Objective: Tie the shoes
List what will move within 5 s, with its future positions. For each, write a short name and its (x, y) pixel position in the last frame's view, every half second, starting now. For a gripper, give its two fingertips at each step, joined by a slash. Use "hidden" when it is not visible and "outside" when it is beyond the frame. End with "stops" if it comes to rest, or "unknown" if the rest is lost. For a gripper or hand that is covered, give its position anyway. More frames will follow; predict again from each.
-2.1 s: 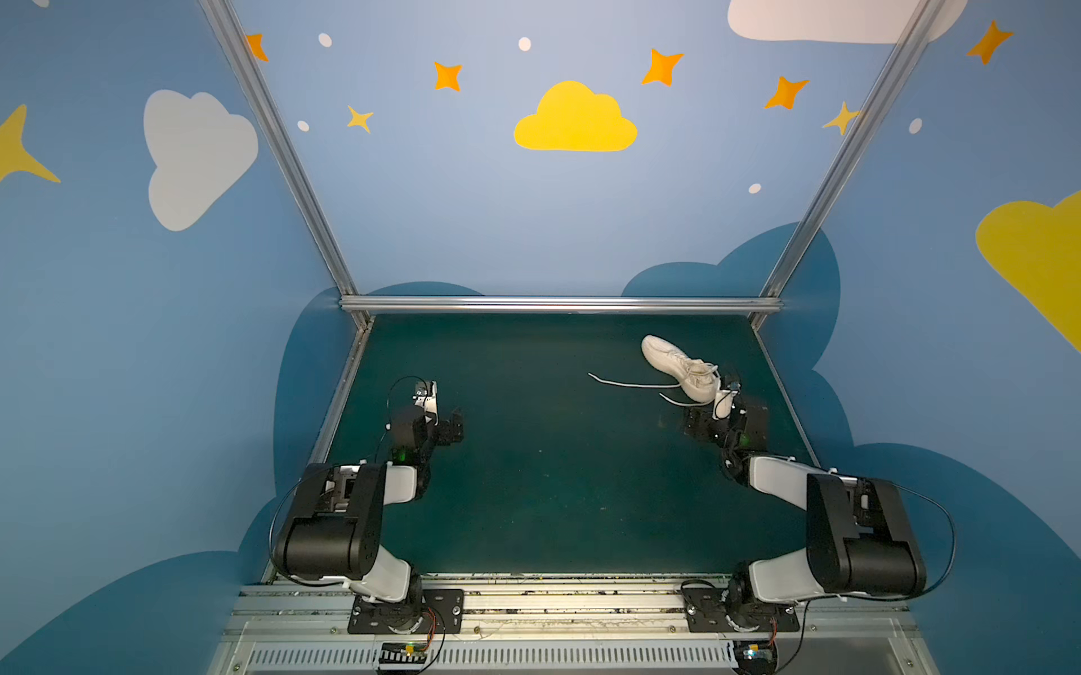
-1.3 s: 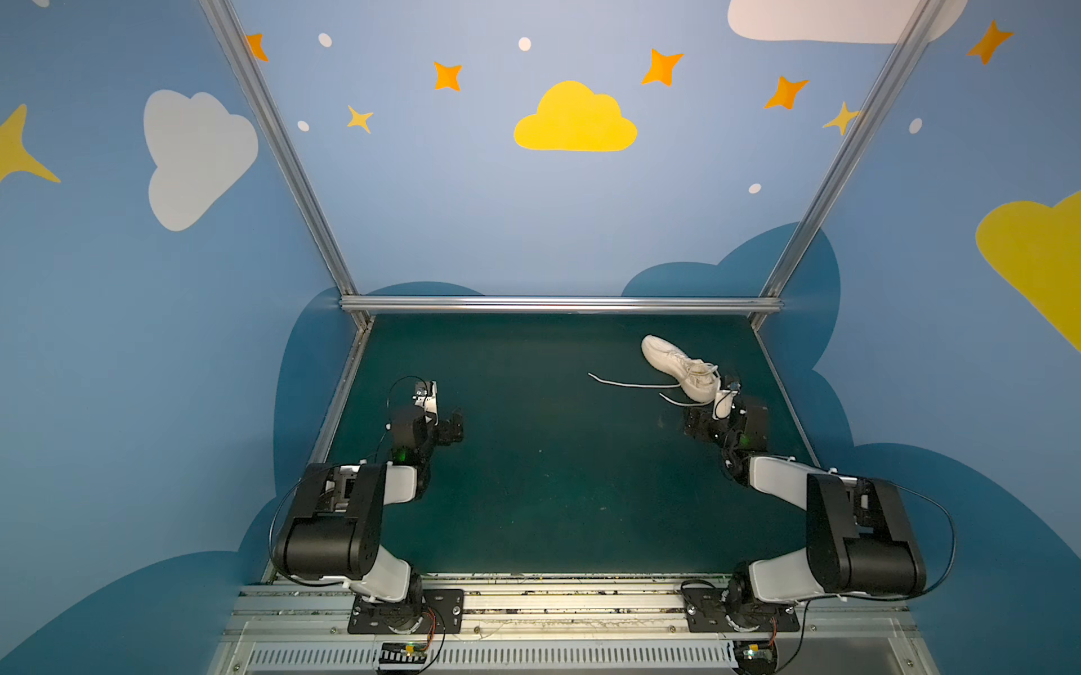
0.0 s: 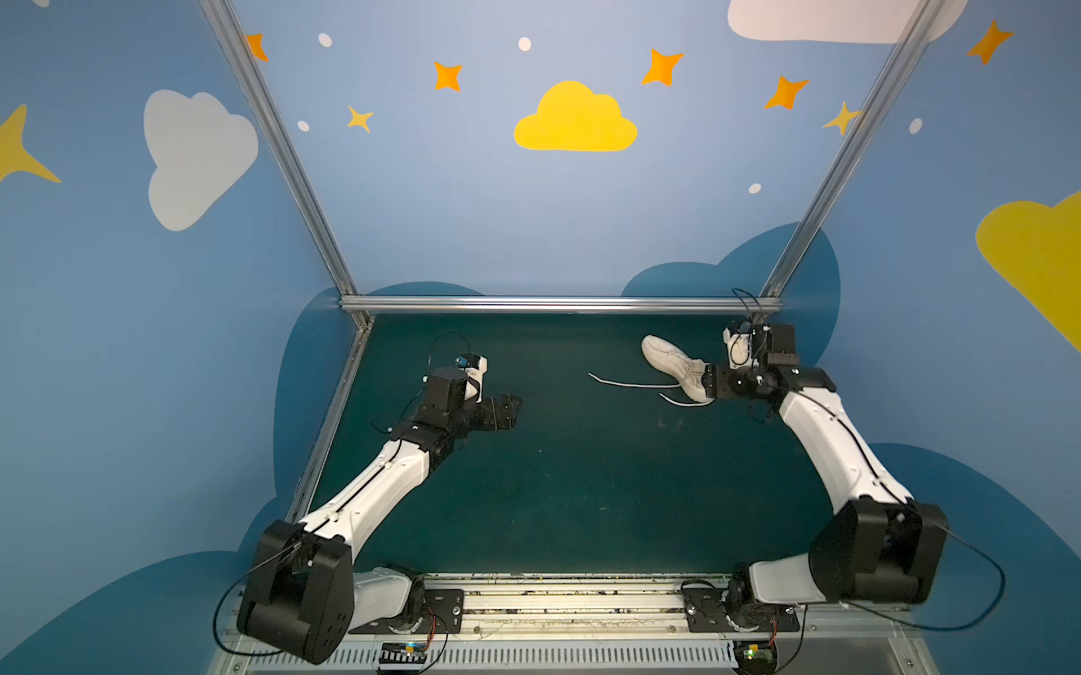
white shoe with laces: (681, 368) (681, 368) (681, 368) (681, 368) (673, 371) (637, 381) (586, 412) (582, 421) (578, 430) stops
left gripper: (520, 400)/(515, 424) (539, 413)/(535, 435) (544, 410)/(540, 432) (544, 410)/(540, 432) (537, 411)/(533, 434) (520, 426)/(515, 450) (502, 435)/(497, 464) (505, 435)/(500, 463) (508, 434)/(503, 462) (515, 422)/(513, 449) (540, 393)/(537, 416)
right gripper: (704, 393)/(704, 370) (714, 363)/(713, 346) (706, 373)/(708, 359) (705, 376)/(706, 365) (683, 375)/(686, 370) (635, 376)/(638, 370) (584, 415)/(588, 408) (581, 429)/(584, 423) (578, 444)/(581, 437) (588, 443)/(591, 427) (647, 443)/(643, 422)

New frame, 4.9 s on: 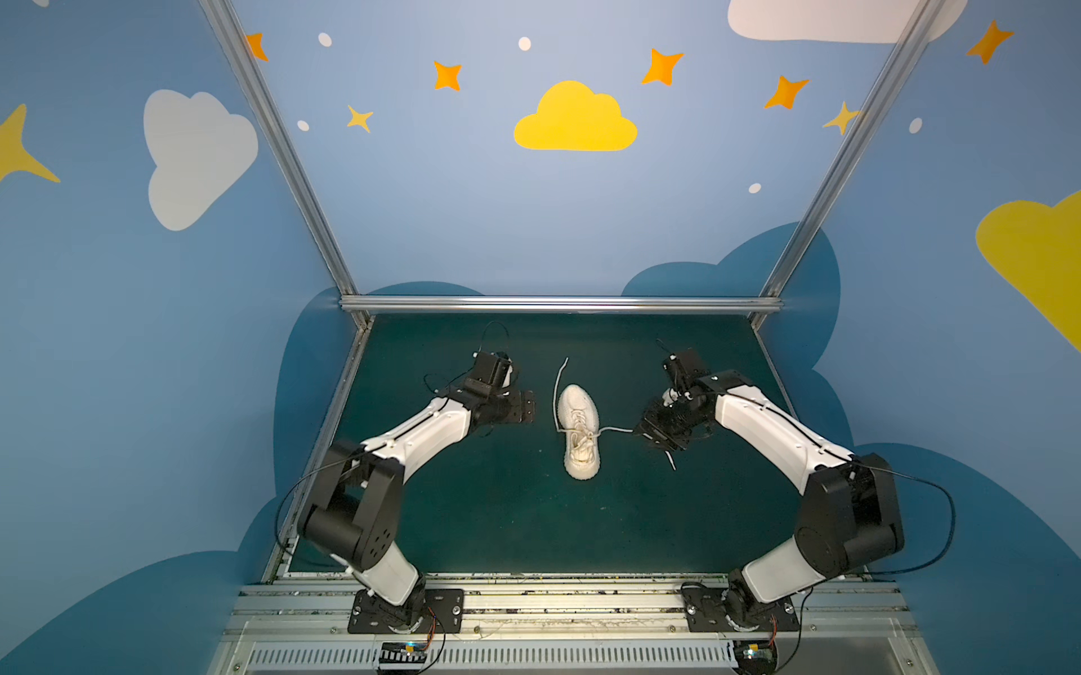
left gripper: (535, 395)/(534, 420) (559, 383)/(552, 402) (565, 384)/(551, 399) (567, 389)/(552, 398) (561, 388)/(551, 390) (566, 381)/(559, 380) (557, 388)/(551, 387) (552, 396)/(546, 396) (552, 400)/(546, 400) (551, 400)/(544, 400) (588, 380)/(583, 380)
right gripper: (644, 442)/(640, 422) (662, 445)/(655, 424) (671, 445)/(662, 424) (678, 445)/(671, 422) (686, 458)/(678, 439) (689, 463)/(679, 448) stops

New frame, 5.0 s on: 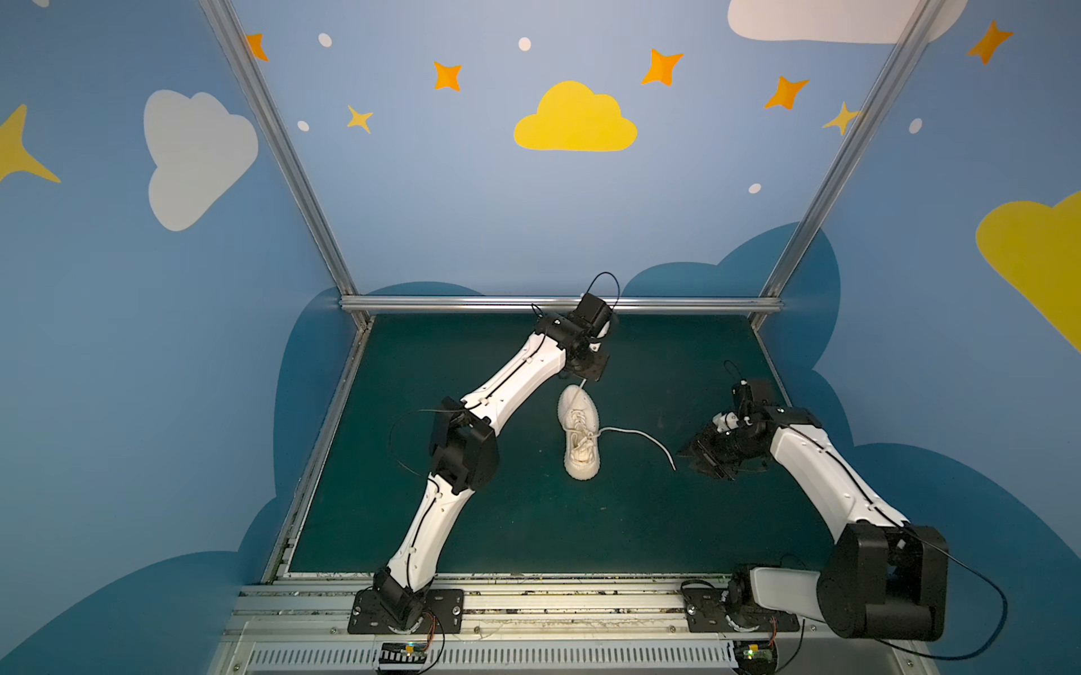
left gripper: (588, 380)/(583, 380) (626, 405)/(619, 406) (637, 403)/(626, 411) (630, 375)/(616, 394) (614, 370)/(601, 391) (595, 371)/(584, 393) (588, 381)/(578, 402) (585, 384)/(575, 404) (579, 388)/(570, 410) (561, 389)/(554, 412) (512, 397)/(511, 421)
right gripper: (691, 467)/(681, 452) (691, 467)/(681, 452) (690, 466)/(680, 449) (687, 460)/(676, 442) (682, 450)/(667, 434) (676, 451)/(660, 435) (671, 456)/(659, 445) (662, 468)/(656, 461) (661, 458)/(658, 451) (643, 418)/(641, 412) (572, 392)/(571, 387)

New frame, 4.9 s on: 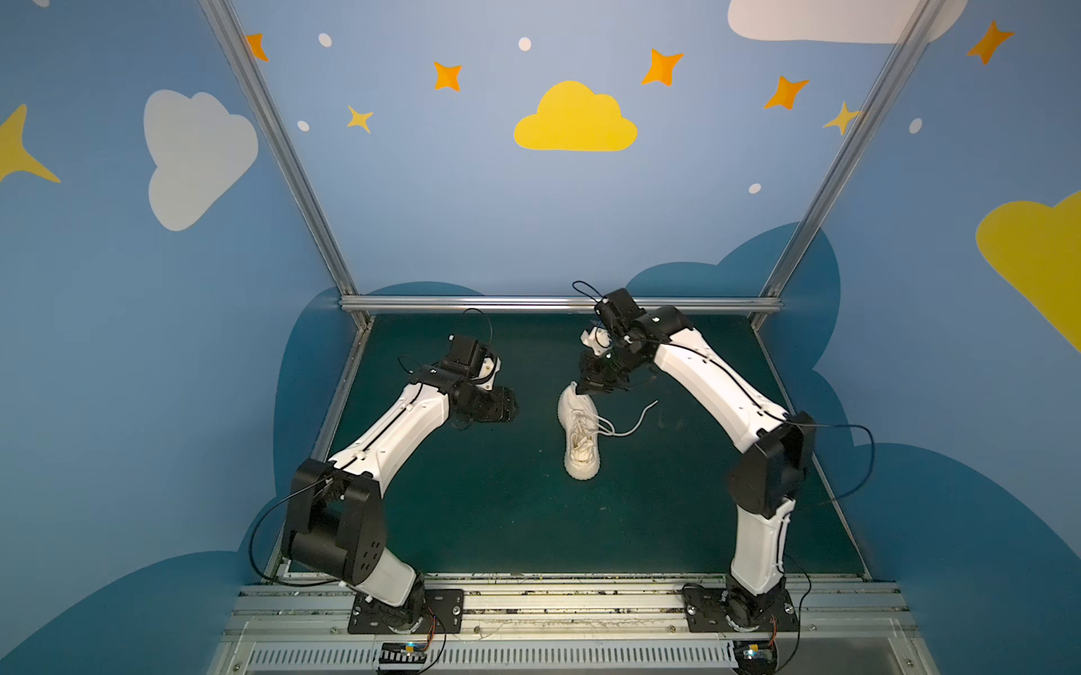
left gripper: (515, 395)/(513, 418) (501, 407)/(501, 430) (490, 417)/(492, 439) (490, 417)/(492, 439) (495, 413)/(497, 435) (502, 406)/(502, 427) (501, 410)/(503, 430) (498, 416)/(502, 436) (497, 421)/(502, 441) (498, 421)/(503, 442) (515, 415)/(519, 435)
right gripper: (579, 391)/(578, 386) (545, 396)/(543, 391) (517, 402)/(515, 397) (531, 393)/(529, 386) (595, 376)/(593, 369) (668, 382)/(669, 374) (642, 384)/(643, 376) (593, 382)/(591, 376) (563, 393)/(558, 387) (557, 410)/(542, 400) (583, 416)/(565, 404)

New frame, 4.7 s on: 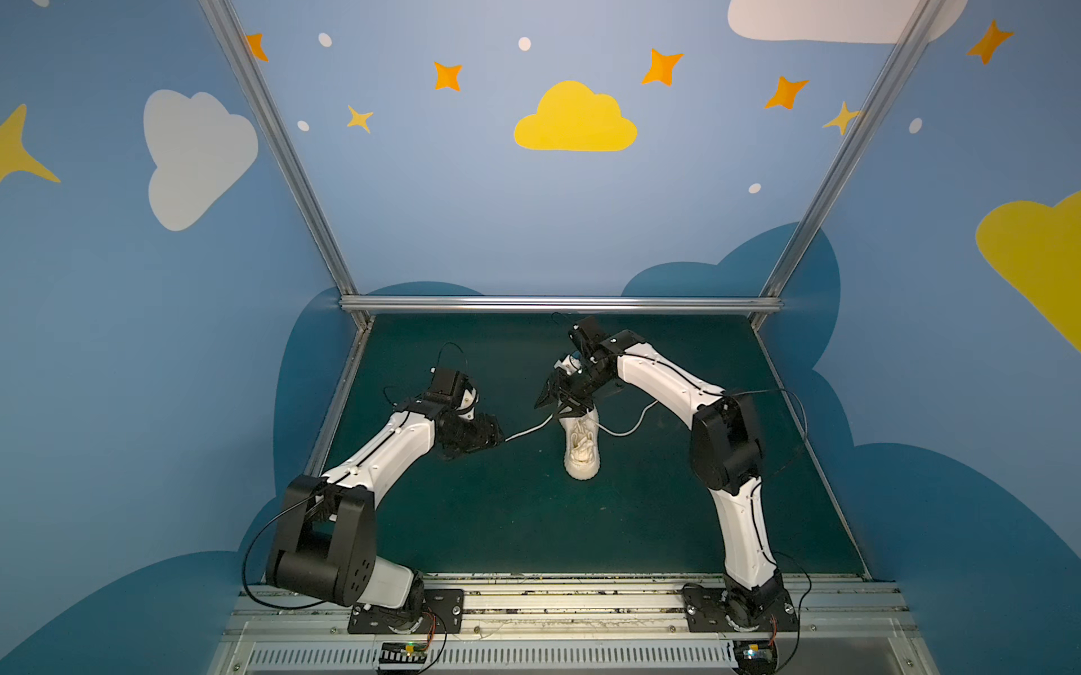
left gripper: (498, 422)/(503, 442) (526, 411)/(529, 431) (553, 400)/(553, 420) (557, 400)/(559, 418) (583, 400)/(586, 417) (580, 396)/(582, 413) (569, 391)/(566, 407) (567, 395)/(564, 409) stops
right gripper: (554, 417)/(535, 405) (602, 416)/(584, 403) (647, 415)/(631, 402) (654, 420)/(638, 405) (655, 424)/(638, 412) (654, 422)/(638, 410) (652, 418)/(638, 408) (646, 414)/(638, 407) (643, 409)/(638, 404) stops

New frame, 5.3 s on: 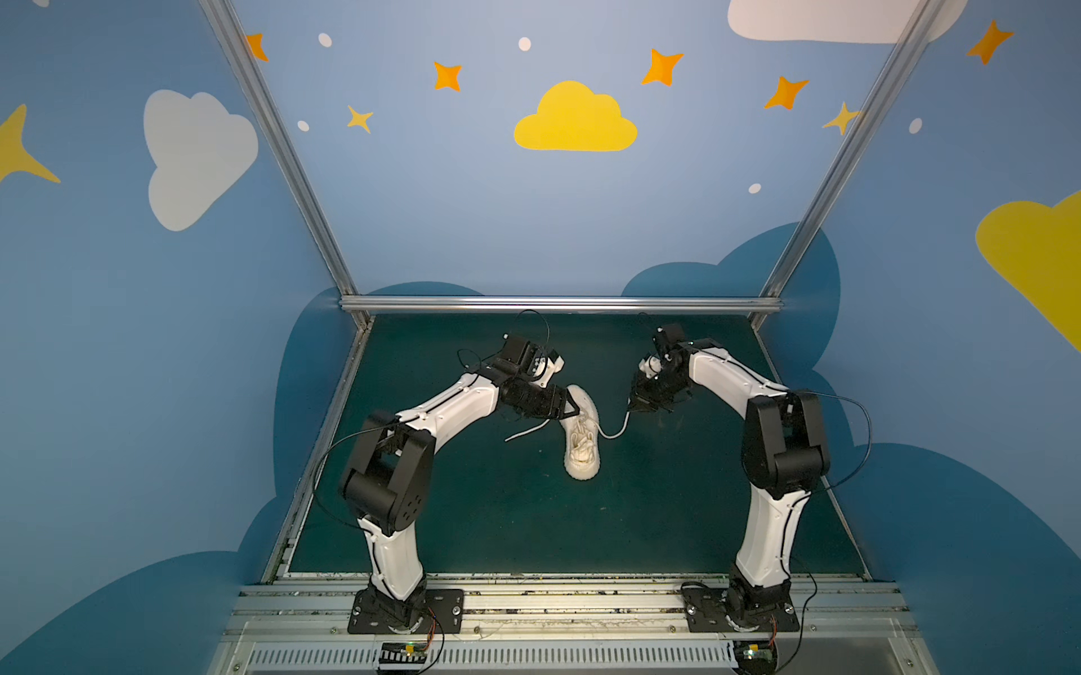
right gripper: (633, 407)/(630, 402) (632, 407)/(630, 402) (635, 408)/(632, 403) (634, 405)/(632, 400) (636, 401)/(633, 396) (639, 402)/(637, 397) (642, 402)/(640, 397) (644, 402)/(641, 397) (647, 406)/(645, 401) (654, 428)/(651, 423) (653, 427)/(650, 422)

